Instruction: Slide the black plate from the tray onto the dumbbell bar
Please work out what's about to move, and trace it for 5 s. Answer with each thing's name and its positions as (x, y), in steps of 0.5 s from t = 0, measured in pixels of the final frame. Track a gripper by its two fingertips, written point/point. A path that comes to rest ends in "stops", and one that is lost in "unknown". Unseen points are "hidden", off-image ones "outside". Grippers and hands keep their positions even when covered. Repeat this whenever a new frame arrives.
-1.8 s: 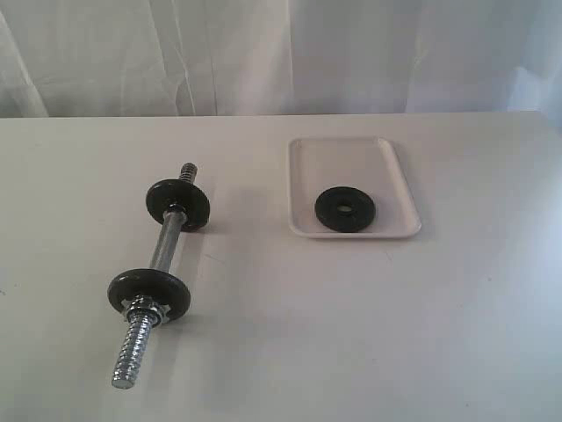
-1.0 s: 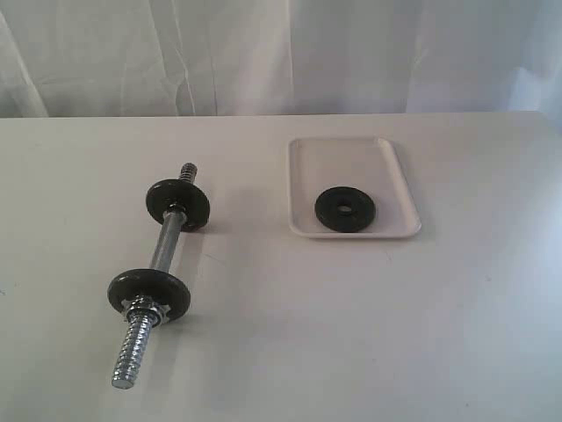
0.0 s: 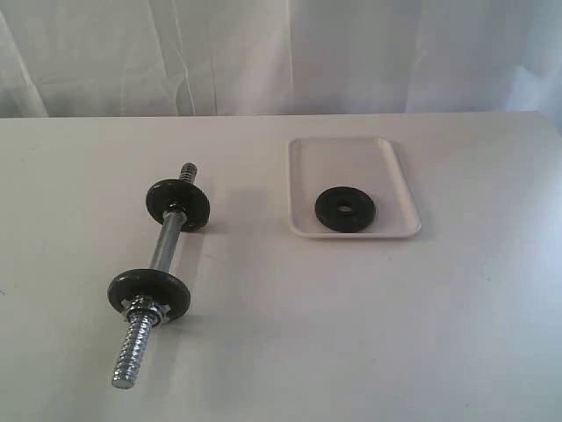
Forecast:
dumbbell bar with weights: (159, 261) (159, 261) (159, 261) (159, 261) (159, 261) (159, 261) (159, 261) (149, 271) (133, 288) (131, 295) (145, 313)
robot's left gripper: outside outside outside (4, 229)/(8, 230) (131, 207)/(135, 207) (129, 237)/(189, 229) (160, 241)/(214, 236) (174, 249)/(199, 247) (163, 269)/(185, 274) (163, 278)/(181, 287) (180, 295)/(196, 308)

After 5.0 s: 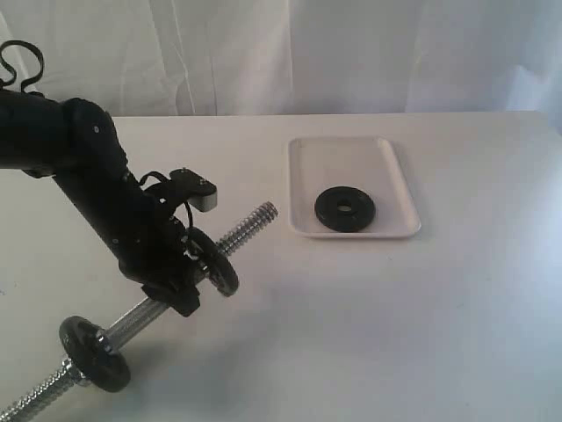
dumbbell bar with weights: (145, 313) (148, 324) (149, 323) (151, 316) (153, 313) (152, 316) (150, 321) stops
robot's left gripper: (180, 295)/(196, 308) (181, 312)/(197, 326) (181, 312)/(197, 326) (187, 298)/(203, 312) (187, 297)/(203, 311) (186, 302)/(202, 315) (185, 306)/(201, 319) stops
robot's right gripper: outside outside outside (517, 109)/(517, 109) (377, 142)/(377, 142) (334, 193)/(366, 187) (324, 191)/(360, 190) (340, 200)/(375, 193) (326, 197)/(380, 178) (317, 198)/(372, 171) (316, 217)/(372, 194)

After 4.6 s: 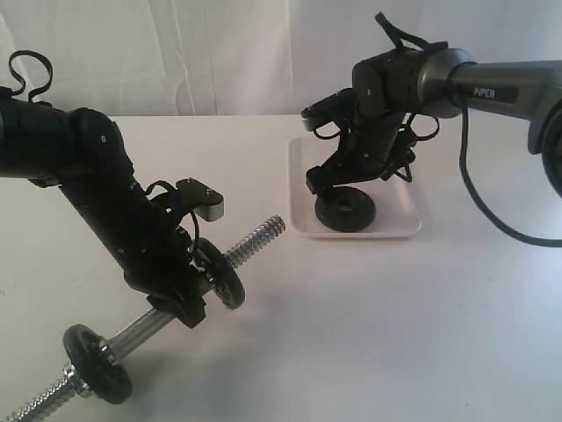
black weight plate: (345, 209) (345, 209) (343, 209) (338, 210) (338, 209) (338, 209) (348, 210) (363, 199) (380, 167) (423, 217) (387, 235)
robot's right gripper: (324, 204)/(380, 176) (315, 219)/(371, 196) (313, 226)/(369, 206) (314, 237)/(372, 217) (310, 229)/(367, 211) (312, 233)/(365, 215) (319, 228)/(372, 210) (340, 207)/(397, 192) (330, 155)/(392, 150) (378, 214)/(448, 213) (356, 235)/(419, 232)

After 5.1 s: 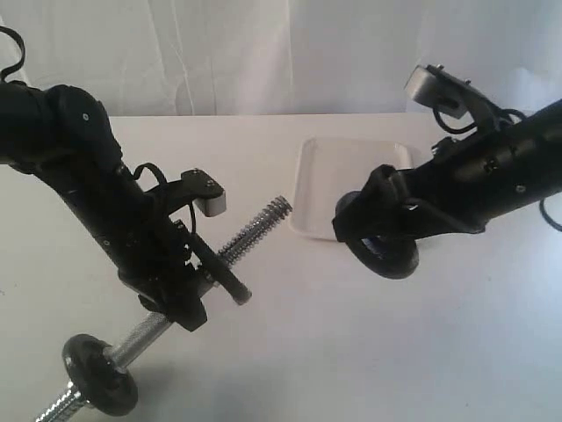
dumbbell bar with weights: (158, 322) (158, 328) (158, 335) (159, 341) (159, 341) (161, 338) (161, 338) (160, 337) (161, 328) (163, 323) (164, 323)
black weight plate: (377, 236) (341, 232) (329, 224) (342, 220) (340, 231) (324, 244) (321, 248) (319, 249) (313, 239) (305, 232) (296, 238)
robot's left gripper: (189, 307)/(201, 323) (191, 315)/(200, 333) (199, 331)/(205, 352) (197, 334)/(201, 356) (197, 334)/(201, 356) (199, 330)/(203, 352) (199, 330)/(203, 352) (199, 329)/(202, 352) (199, 322)/(201, 345) (202, 312)/(206, 336) (203, 312)/(207, 335)
robot's right gripper: (339, 231)/(399, 231) (289, 222)/(334, 246) (298, 207)/(341, 233) (311, 199)/(351, 231) (309, 210)/(349, 247) (291, 220)/(332, 256) (288, 223)/(329, 261) (284, 225)/(325, 262) (281, 216)/(320, 256) (271, 209)/(308, 249) (266, 213)/(303, 250)

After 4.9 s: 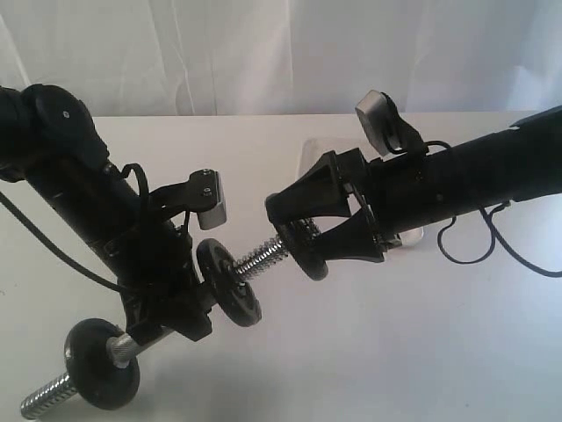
black weight plate: (297, 237) (294, 239) (284, 247) (273, 257) (270, 261) (270, 261) (261, 269) (261, 270) (259, 270) (249, 268) (238, 267)
robot's right gripper: (266, 213)/(303, 251) (260, 217)/(299, 253) (245, 231)/(287, 260) (232, 242)/(276, 268) (231, 245)/(276, 269) (231, 245)/(276, 269) (231, 244)/(276, 269) (229, 242)/(276, 269) (231, 251)/(280, 278) (266, 205)/(307, 238) (267, 204)/(308, 238)

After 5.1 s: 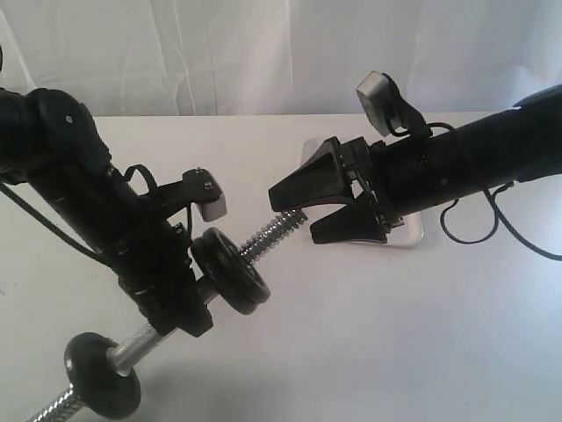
dumbbell bar with weights: (162, 325) (167, 325) (173, 325) (178, 324) (183, 324) (186, 324) (177, 322) (179, 319) (197, 285) (231, 227) (235, 200)
black weight plate: (236, 266) (235, 265) (234, 263) (234, 261) (234, 259) (234, 258) (225, 256) (220, 251) (239, 219) (267, 173) (264, 153)
robot's left gripper: (198, 309)/(208, 328) (193, 312)/(210, 325) (197, 310)/(217, 320) (199, 310)/(222, 313) (203, 312)/(227, 312) (196, 312)/(234, 313) (175, 322)/(215, 326) (179, 322)/(205, 322) (202, 280)/(226, 279) (249, 220)/(270, 218) (243, 180)/(261, 175)
robot's right gripper: (267, 204)/(308, 238) (273, 202)/(300, 229) (288, 199)/(288, 199) (287, 168)/(287, 168) (287, 167)/(287, 167) (287, 166)/(287, 166) (287, 166)/(287, 166) (287, 166)/(287, 166) (303, 166)/(303, 166) (434, 274)/(434, 274) (435, 276)/(435, 276)

